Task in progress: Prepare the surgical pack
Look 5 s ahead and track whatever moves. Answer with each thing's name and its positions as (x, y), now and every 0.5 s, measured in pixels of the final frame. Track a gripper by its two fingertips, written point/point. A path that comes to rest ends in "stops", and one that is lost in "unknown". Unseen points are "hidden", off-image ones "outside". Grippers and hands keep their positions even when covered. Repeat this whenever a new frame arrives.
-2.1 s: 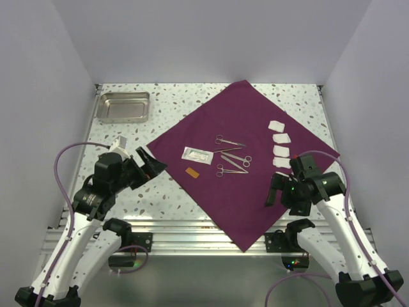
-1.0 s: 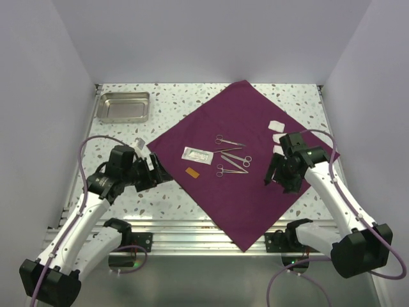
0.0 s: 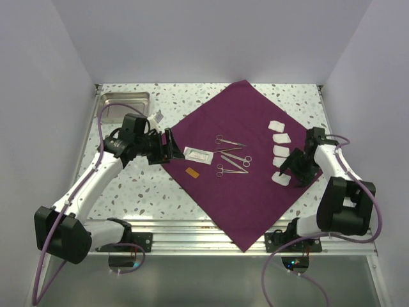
white gauze pad: (281, 178) (281, 178) (281, 178) (281, 178) (281, 178) (281, 176) (280, 165) (280, 159) stops
robot's left gripper: (170, 161)/(184, 157) (171, 162)/(184, 158) (171, 162)/(185, 158) (173, 162)/(186, 159) (172, 164)/(185, 160) (171, 167)/(183, 164) (169, 176)/(182, 174) (169, 178)/(181, 176) (166, 177)/(179, 175) stops
robot's right gripper: (280, 175)/(294, 186) (282, 176)/(291, 183) (282, 179)/(288, 183) (283, 178)/(288, 182) (283, 180)/(288, 183) (286, 179)/(286, 179) (282, 162)/(282, 162) (283, 156)/(283, 156) (283, 159)/(283, 159) (283, 158)/(283, 158) (278, 158)/(278, 158)

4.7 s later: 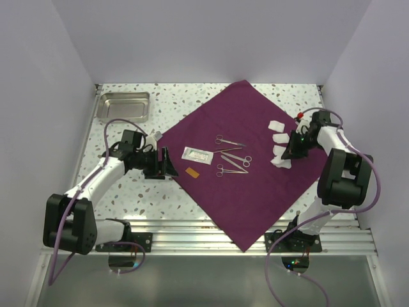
robot's right gripper: (282, 158)/(282, 158) (278, 158)/(278, 158) (274, 157)/(274, 157) (278, 158)/(278, 158) (282, 160)/(282, 160) (285, 162)/(285, 162) (286, 163)/(286, 163) (282, 163)/(293, 164) (280, 163)/(290, 165) (284, 163)/(294, 165) (284, 163)/(290, 164)

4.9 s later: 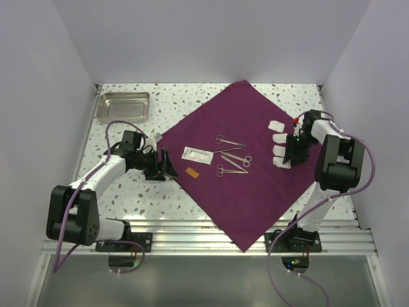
white gauze pad: (282, 162) (281, 162) (278, 156) (275, 149) (277, 148) (280, 148) stops
white gauze pad: (282, 162) (281, 162) (278, 156) (275, 150) (277, 148) (280, 148) stops
robot's right gripper: (283, 163)/(290, 164) (286, 163)/(286, 163) (282, 158)/(282, 158) (278, 144)/(278, 144) (282, 147)/(282, 147) (286, 148)/(286, 148) (286, 150)/(286, 150) (283, 150)/(290, 152) (282, 152)/(290, 154) (284, 153)/(287, 153) (285, 153)/(287, 153)

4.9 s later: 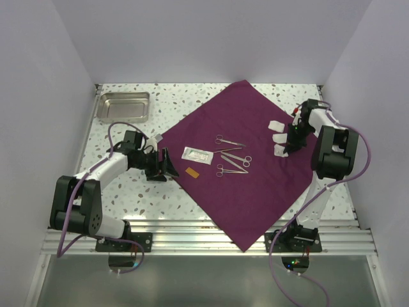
white gauze pad: (281, 150) (281, 150) (280, 149) (274, 142) (234, 160) (218, 189) (211, 203) (211, 204) (202, 187) (174, 136) (150, 103)
white gauze pad: (281, 150) (281, 150) (280, 149) (274, 142) (234, 160) (218, 189) (211, 203) (211, 204) (202, 187) (174, 136) (150, 103)
white gauze pad: (281, 151) (281, 151) (280, 150) (274, 143) (234, 161) (218, 189) (211, 203) (211, 204) (202, 187) (174, 136) (150, 103)
robot's left gripper: (167, 179)/(178, 175) (167, 179)/(178, 175) (167, 179)/(178, 175) (168, 180)/(179, 175) (168, 169)/(179, 166) (188, 169)/(192, 178) (206, 186)/(207, 197) (211, 198)/(210, 204) (207, 201)/(207, 201) (176, 139)/(176, 139) (147, 98)/(147, 98)
robot's right gripper: (285, 153)/(286, 153) (285, 153)/(287, 153) (285, 154)/(286, 154) (280, 142)/(280, 142) (240, 150)/(240, 150) (222, 190)/(222, 189) (216, 202)/(216, 202) (216, 202)/(216, 202) (215, 197)/(219, 193) (224, 175)/(234, 172) (228, 178)/(239, 176)

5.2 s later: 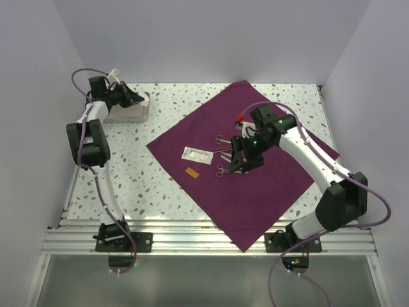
white gauze pad: (143, 99) (142, 105) (140, 109) (139, 110) (139, 110) hidden hidden hidden hidden hidden hidden
white gauze pad: (143, 99) (142, 105) (140, 109) (139, 110) (139, 110) hidden hidden hidden hidden hidden hidden
white gauze pad: (143, 99) (142, 105) (140, 109) (139, 110) (139, 110) hidden hidden hidden hidden hidden hidden
white gauze pad: hidden (281, 138) (281, 138) (281, 138) (281, 138) (281, 138) (281, 138) (281, 138) (280, 137) (279, 136) (279, 127)
robot's left gripper: (144, 99)/(144, 99) (143, 106)/(143, 106) (141, 111)/(142, 110) (134, 109)/(141, 104) (129, 107)/(139, 101) (163, 126)/(172, 121) (178, 132)/(187, 127) stops
robot's right gripper: (230, 171)/(241, 171) (234, 165)/(245, 167) (233, 163)/(244, 165) (248, 135)/(259, 141) (281, 136)/(288, 143) (285, 138)/(291, 143) (281, 140)/(287, 146) (282, 138)/(286, 143) (284, 140)/(285, 141) (282, 139)/(282, 139) (282, 128)/(282, 128)

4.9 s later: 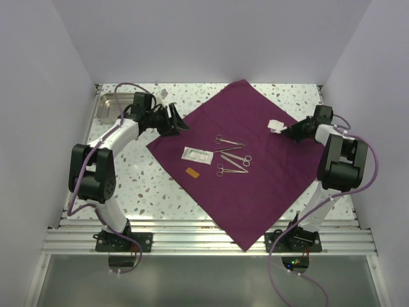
white gauze pad: (279, 130) (279, 124) (276, 123) (274, 122) (274, 123) (275, 124) (275, 125) (275, 125) (273, 127) (237, 149) (226, 189)
white gauze pad: (276, 125) (276, 125) (276, 125) (276, 125) (276, 125) (276, 125) (276, 125) (276, 125) (273, 128) (237, 149) (226, 189)
robot's left gripper: (180, 133)/(189, 128) (180, 133)/(189, 129) (180, 134)/(189, 129) (180, 135)/(189, 130) (181, 135)/(189, 131) (181, 137)/(190, 132) (181, 137)/(190, 132) (181, 138)/(189, 134) (182, 137)/(191, 132) (188, 150)/(198, 151) (203, 176)/(206, 187)
robot's right gripper: (282, 132)/(282, 132) (282, 123)/(282, 123) (276, 115)/(276, 115) (275, 124)/(275, 124) (276, 129)/(276, 129) (277, 129)/(278, 133) (278, 128)/(280, 132) (279, 126)/(280, 129) (278, 131)/(278, 131) (241, 145)/(241, 145) (228, 182)/(228, 182)

